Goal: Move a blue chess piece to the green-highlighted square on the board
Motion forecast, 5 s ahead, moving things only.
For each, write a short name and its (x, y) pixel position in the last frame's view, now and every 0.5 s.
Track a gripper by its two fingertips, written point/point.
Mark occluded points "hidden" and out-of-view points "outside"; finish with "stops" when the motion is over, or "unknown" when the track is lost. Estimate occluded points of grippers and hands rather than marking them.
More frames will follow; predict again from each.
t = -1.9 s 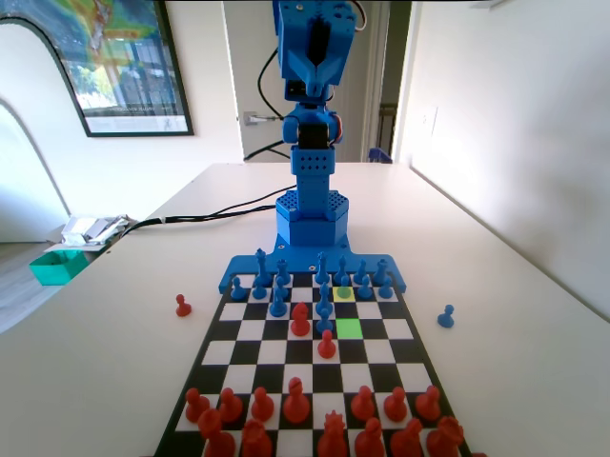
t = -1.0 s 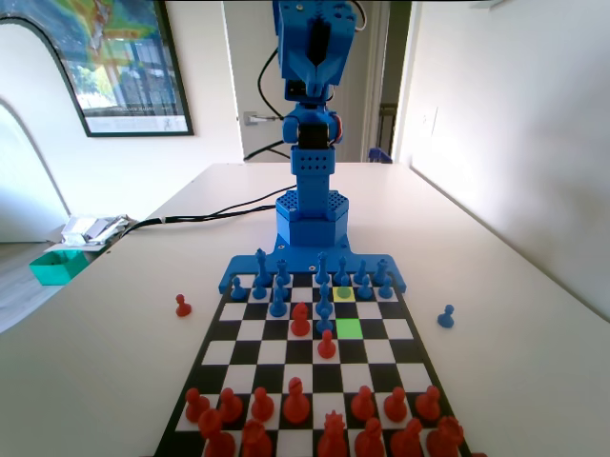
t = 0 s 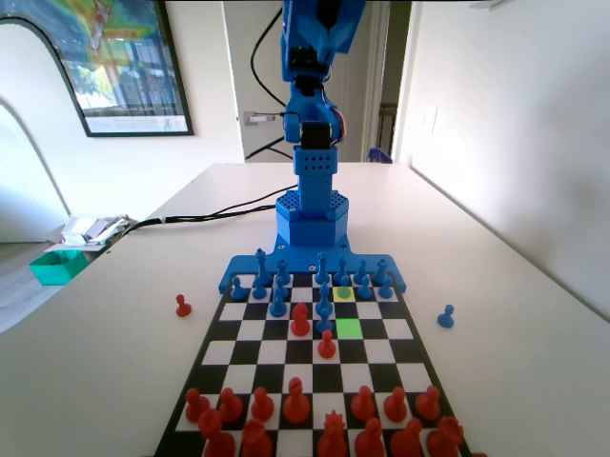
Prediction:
gripper: (322, 85)/(322, 85) (328, 146)/(328, 146) (326, 205)/(326, 205) (318, 269)/(318, 269) (332, 274)/(333, 269) (337, 294)/(338, 288) (338, 301)/(339, 295) (343, 302)/(343, 296) (343, 304)/(344, 298) (345, 310)/(346, 307) (344, 309)/(344, 307)

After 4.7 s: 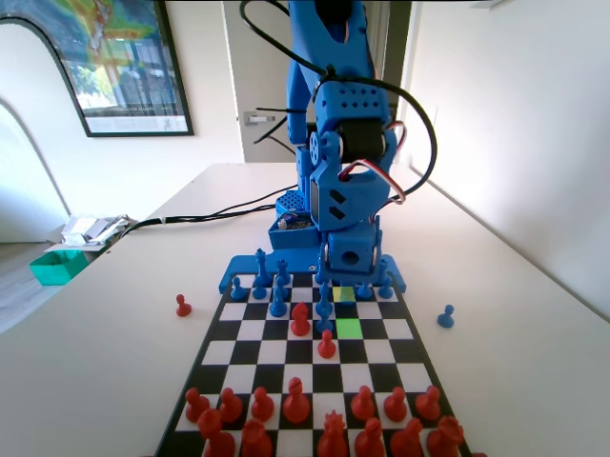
blue chess pawn: (347, 294) (350, 302) (353, 309) (354, 316) (349, 323) stops
gripper: (347, 314)/(348, 312) (340, 301)/(340, 299) (351, 319)/(352, 317) (353, 342)/(354, 340) (347, 345)/(348, 343) (342, 343)/(348, 332) (347, 328)/(351, 322) (347, 265)/(347, 265) (306, 149)/(306, 149) (301, 135)/(301, 135) (306, 115)/(306, 115)

